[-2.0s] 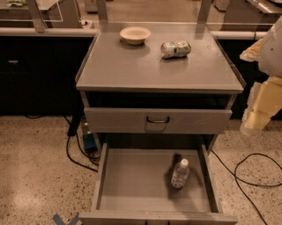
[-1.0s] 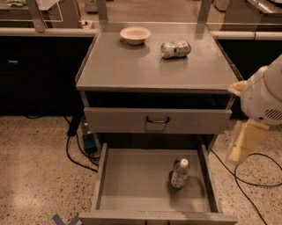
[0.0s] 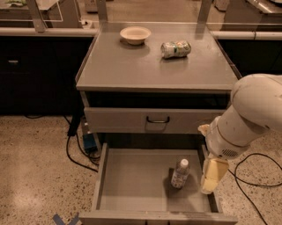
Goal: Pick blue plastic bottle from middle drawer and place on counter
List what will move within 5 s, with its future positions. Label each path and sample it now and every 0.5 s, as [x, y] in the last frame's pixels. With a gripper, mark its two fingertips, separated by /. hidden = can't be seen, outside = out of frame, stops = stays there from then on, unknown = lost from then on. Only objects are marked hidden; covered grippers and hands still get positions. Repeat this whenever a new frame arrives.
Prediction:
robot gripper: [206, 191]/[199, 128] [202, 194]/[195, 133] [194, 197]/[186, 140] [188, 200]/[181, 146] [183, 203]/[178, 152] [183, 198]/[178, 151] [184, 194]/[179, 152] [184, 195]/[180, 155] [183, 193]/[180, 157] [182, 182]/[182, 167] [182, 178]/[182, 171]

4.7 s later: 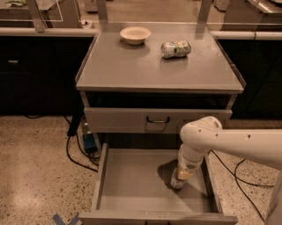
clear plastic bottle: [180, 176] [180, 177] [182, 173] [184, 166] [187, 160] [188, 143] [190, 125] [191, 112] [190, 98] [186, 72] [177, 36]
robot gripper: [182, 178]/[182, 170] [182, 178]/[182, 171] [184, 173]/[184, 166] [187, 165]/[187, 159] [190, 158]/[189, 151] [191, 141]/[191, 134] [194, 118]/[193, 111] [195, 101]/[194, 94] [194, 85]/[193, 79] [190, 57]/[189, 52] [180, 20]/[180, 15]

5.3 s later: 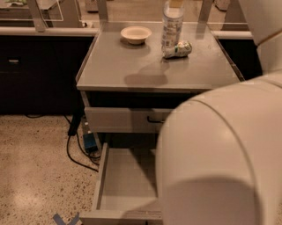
clear plastic bottle: [173, 24] [172, 17] [169, 12] [167, 21] [165, 30] [163, 37] [163, 38] [163, 40] [161, 48] [157, 53] [150, 54]
robot gripper: [175, 7]/[175, 3] [174, 4]/[174, 0] [171, 1]/[171, 0] [169, 8]/[169, 6] [167, 15]/[167, 12] [166, 21]/[166, 16] [166, 22]/[166, 18] [166, 25]/[166, 21] [166, 32]/[166, 28] [165, 39]/[165, 34] [163, 43]/[163, 39]

